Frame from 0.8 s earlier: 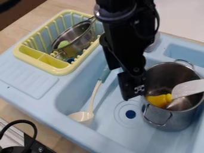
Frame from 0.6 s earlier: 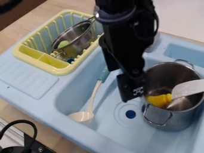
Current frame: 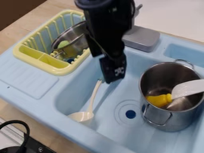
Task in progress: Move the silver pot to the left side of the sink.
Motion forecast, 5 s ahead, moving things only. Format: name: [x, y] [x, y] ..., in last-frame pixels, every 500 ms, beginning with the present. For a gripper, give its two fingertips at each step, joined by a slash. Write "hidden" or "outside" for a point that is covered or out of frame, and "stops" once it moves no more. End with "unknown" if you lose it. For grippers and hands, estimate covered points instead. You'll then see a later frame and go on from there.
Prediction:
shallow silver pot: [74, 40] [74, 40] [74, 40] [74, 40] [74, 40] [75, 39] [78, 35] [82, 32] [84, 31] [80, 38] [54, 48]
green toy broccoli: [66, 47] [66, 47] [66, 47] [66, 47] [66, 47] [67, 45] [71, 39] [76, 33] [78, 30] [74, 36] [47, 46]
black robot gripper: [113, 81]/[97, 55] [99, 57]/[82, 37] [86, 45]/[70, 30] [83, 41]/[69, 30] [86, 42]/[76, 33] [89, 42]/[82, 35] [90, 39]/[85, 34] [92, 36]/[88, 32] [94, 37]/[91, 33] [92, 48]/[89, 43] [69, 60]/[66, 54]

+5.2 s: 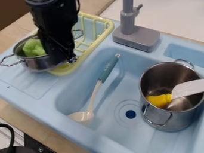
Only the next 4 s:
shallow silver pot: [42, 51] [35, 57] [32, 59] [30, 62] [27, 65] stops
green toy broccoli: [36, 49] [27, 54] [24, 54] [20, 57] [17, 61] stops
black robot gripper: [58, 63]/[56, 57] [52, 73]/[50, 66] [48, 77]/[46, 70] [46, 83]/[40, 73] [44, 88]/[34, 76] [47, 76]/[33, 62] [51, 64]/[32, 49] [55, 51]/[31, 36] [60, 37]/[34, 25]

